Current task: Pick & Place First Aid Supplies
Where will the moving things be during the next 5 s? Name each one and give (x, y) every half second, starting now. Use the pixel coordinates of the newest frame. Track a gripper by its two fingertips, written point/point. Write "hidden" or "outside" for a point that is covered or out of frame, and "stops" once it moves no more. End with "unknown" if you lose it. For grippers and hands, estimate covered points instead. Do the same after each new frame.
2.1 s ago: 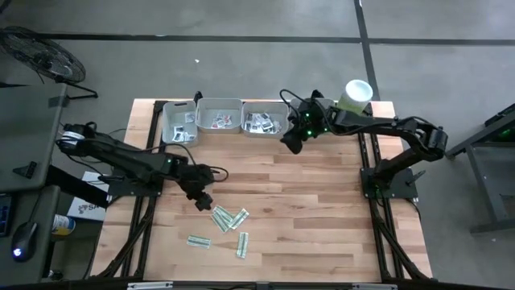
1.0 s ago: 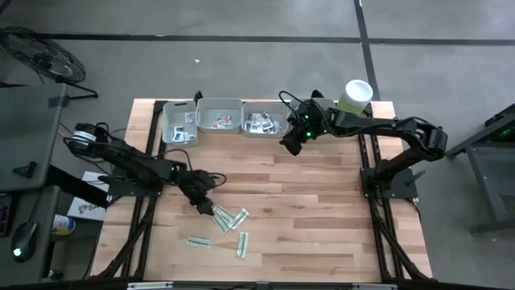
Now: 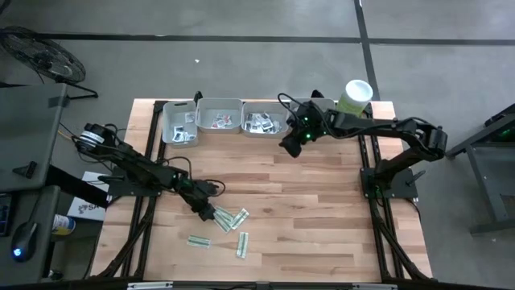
green and white bandage packet: (221, 223) (226, 226) (241, 199) (248, 169) (249, 160) (249, 156) (249, 156) (249, 155) (250, 155) (261, 146) (301, 113)
robot's left gripper: (212, 219)/(213, 219) (217, 224)/(217, 224) (231, 203)/(231, 203) (239, 170)/(239, 170) (240, 160)/(240, 160) (239, 160)/(239, 160) (240, 160)/(240, 160) (240, 160)/(240, 160) (240, 160)/(240, 160) (232, 153)/(237, 160) (219, 150)/(225, 156)
robot's right gripper: (279, 145)/(282, 141) (279, 146)/(282, 142) (277, 153)/(279, 149) (267, 159)/(268, 154) (262, 165)/(261, 158) (261, 165)/(261, 158) (257, 159)/(258, 152) (257, 158)/(258, 152) (257, 156)/(257, 155) (263, 150)/(263, 150) (300, 124)/(300, 124)

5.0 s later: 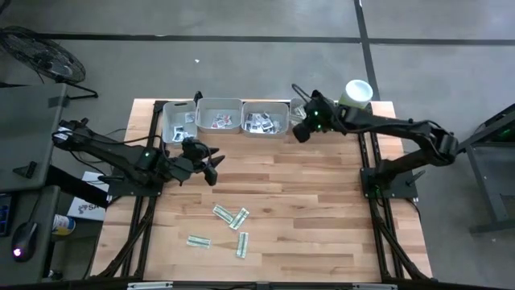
robot's left gripper: (219, 150)/(225, 156) (219, 151)/(224, 157) (218, 150)/(224, 157) (218, 151)/(224, 158) (210, 172)/(216, 176) (201, 203)/(207, 206) (181, 230)/(188, 232) (183, 239)/(189, 241) (184, 243)/(190, 245) (186, 239)/(191, 242) (189, 235)/(194, 237)
robot's right gripper: (300, 124)/(300, 124) (312, 119)/(312, 119) (314, 123)/(314, 123) (308, 121)/(312, 120) (294, 117)/(300, 113) (283, 122)/(287, 117) (282, 130)/(286, 124) (281, 131)/(286, 126) (281, 132)/(285, 127) (279, 138)/(283, 132) (279, 138)/(283, 133)

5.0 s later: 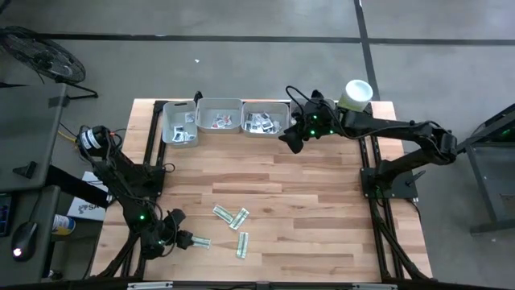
green and white bandage packet: (199, 242) (204, 229) (209, 217) (215, 205) (231, 173) (248, 158) (255, 149) (255, 148) (255, 148) (257, 146) (269, 132)
robot's left gripper: (189, 235)/(194, 237) (190, 233)/(194, 234) (193, 232)/(193, 232) (206, 206)/(206, 206) (216, 172)/(216, 172) (239, 154)/(239, 154) (245, 147)/(245, 147) (246, 147)/(246, 147) (245, 147)/(245, 147) (244, 147)/(244, 147) (239, 140)/(243, 146)
robot's right gripper: (279, 138)/(283, 133) (279, 138)/(283, 133) (279, 139)/(283, 133) (276, 142)/(279, 136) (267, 149)/(269, 140) (264, 155)/(264, 145) (264, 156)/(264, 146) (264, 152)/(264, 151) (267, 152)/(267, 152) (267, 152)/(267, 151) (274, 139)/(274, 139)

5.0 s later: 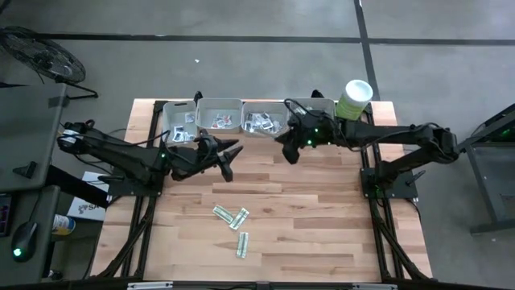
green and white bandage packet: (267, 134) (300, 114) (306, 115) stops
robot's left gripper: (239, 140)/(243, 146) (229, 144)/(233, 149) (225, 147)/(230, 152) (218, 154)/(224, 158) (211, 164)/(217, 167) (206, 172)/(211, 176) (209, 194)/(214, 197) (206, 203)/(211, 205) (209, 208)/(214, 211) stops
robot's right gripper: (273, 141)/(273, 141) (307, 118)/(307, 118) (313, 121)/(313, 121) (314, 118)/(316, 118) (309, 114)/(317, 113) (310, 104)/(317, 103) (308, 108)/(314, 106) (303, 114)/(309, 111) (298, 125)/(303, 121) (291, 154)/(291, 154) (257, 190)/(257, 190)

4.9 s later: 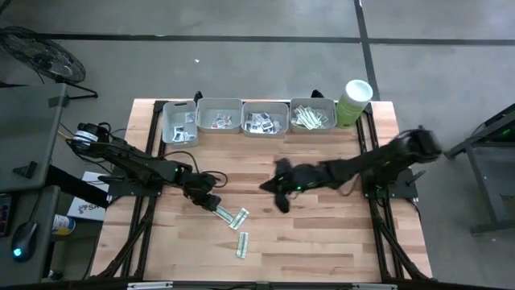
robot's left gripper: (210, 209)/(214, 212) (210, 209)/(214, 212) (210, 209)/(214, 212) (210, 209)/(214, 212) (210, 209)/(214, 212) (210, 209)/(214, 212) (210, 209)/(214, 212) (215, 210)/(219, 212) (220, 210)/(224, 213) stops
robot's right gripper: (263, 186)/(263, 186) (235, 210)/(235, 210) (232, 217)/(232, 217) (231, 216)/(231, 216) (227, 215)/(227, 215) (227, 215)/(227, 215) (232, 217)/(232, 217) stops

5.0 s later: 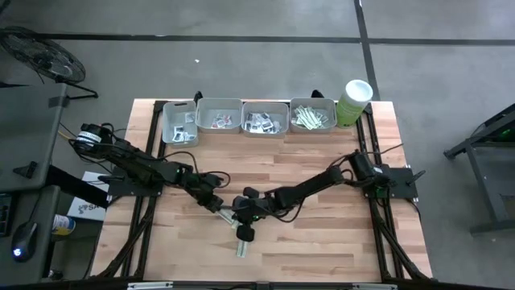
green and white bandage packet: (226, 215) (231, 208) (240, 177) (244, 158) (246, 149) (246, 146) hidden hidden hidden hidden (309, 118)
robot's left gripper: (220, 211)/(220, 211) (225, 206)/(225, 206) (235, 171)/(235, 171) (237, 152)/(237, 152) (238, 147)/(238, 147) (238, 147)/(238, 147) (238, 147)/(239, 148) (233, 137)/(237, 146) (222, 131)/(228, 141) stops
robot's right gripper: (233, 218)/(233, 218) (237, 195)/(238, 191) (244, 175)/(246, 168) (255, 158)/(257, 148) (256, 152)/(258, 141) (254, 150)/(255, 146) (253, 147)/(253, 147) (263, 138)/(263, 138) (291, 121)/(291, 121) (306, 115)/(306, 115) (306, 112)/(306, 112)

